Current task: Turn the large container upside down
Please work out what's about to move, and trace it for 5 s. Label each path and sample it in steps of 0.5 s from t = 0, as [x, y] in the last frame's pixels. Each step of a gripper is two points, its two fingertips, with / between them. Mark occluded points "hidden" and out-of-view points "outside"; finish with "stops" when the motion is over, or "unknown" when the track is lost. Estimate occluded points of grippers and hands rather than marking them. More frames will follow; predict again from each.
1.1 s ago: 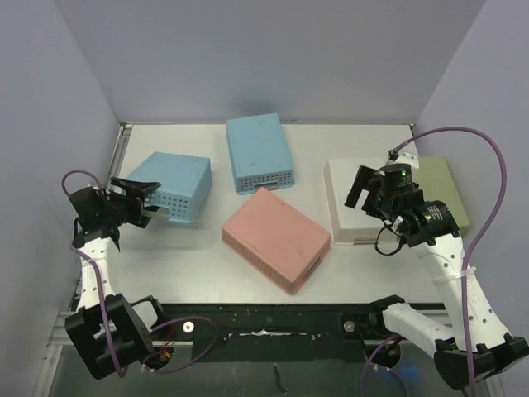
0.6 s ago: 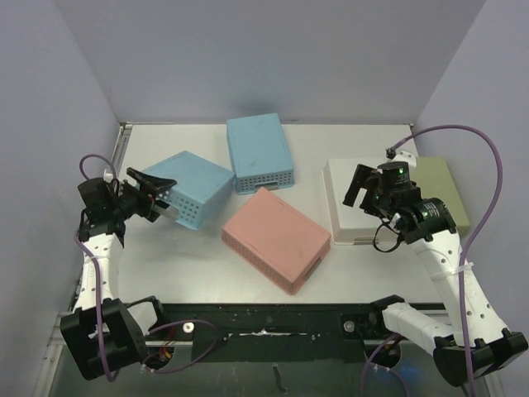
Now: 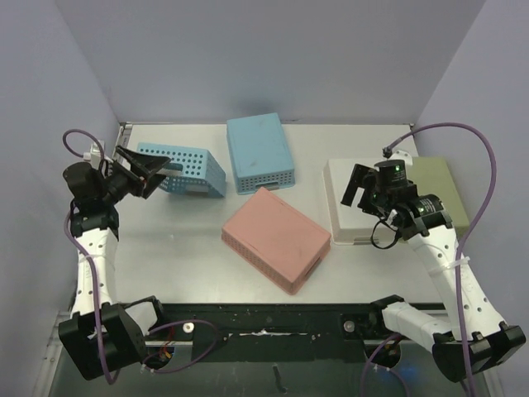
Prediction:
light blue perforated basket: [183, 170] [183, 162] [192, 140] [190, 145] [189, 146] [189, 146] [191, 145] [202, 145] [205, 165] [189, 173] [190, 179]
robot's left gripper: [165, 174]/[169, 159] [167, 180]/[172, 166] [173, 187]/[182, 177] [170, 178]/[185, 167] [197, 161]/[217, 156] [209, 156]/[220, 155] [215, 154]/[215, 154] [205, 145]/[205, 145] [195, 157]/[195, 157] [170, 178]/[169, 176] [151, 201]/[157, 186]
robot's right gripper: [346, 196]/[376, 205] [345, 195]/[376, 205] [301, 185]/[331, 188] [290, 194]/[320, 196] [305, 195]/[336, 200] [318, 202]/[349, 209] [324, 205]/[355, 212] [322, 202]/[353, 209] [322, 205]/[353, 212] stops

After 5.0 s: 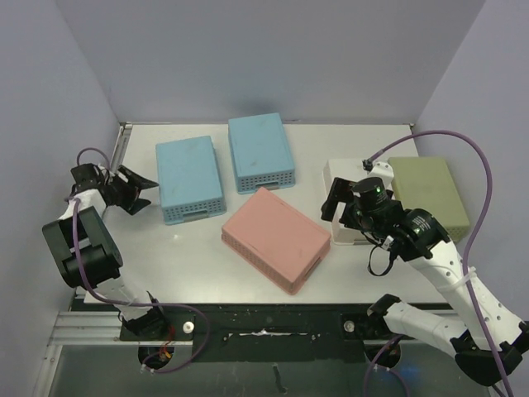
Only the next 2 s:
robot's left gripper: [151, 200]/[158, 185] [133, 194]/[153, 183] [143, 175]/[165, 166] [147, 183]/[169, 174] [147, 182]/[168, 173]
robot's right gripper: [325, 207]/[355, 214] [338, 208]/[369, 217] [346, 196]/[378, 206] [341, 194]/[372, 204] [342, 194]/[373, 205]

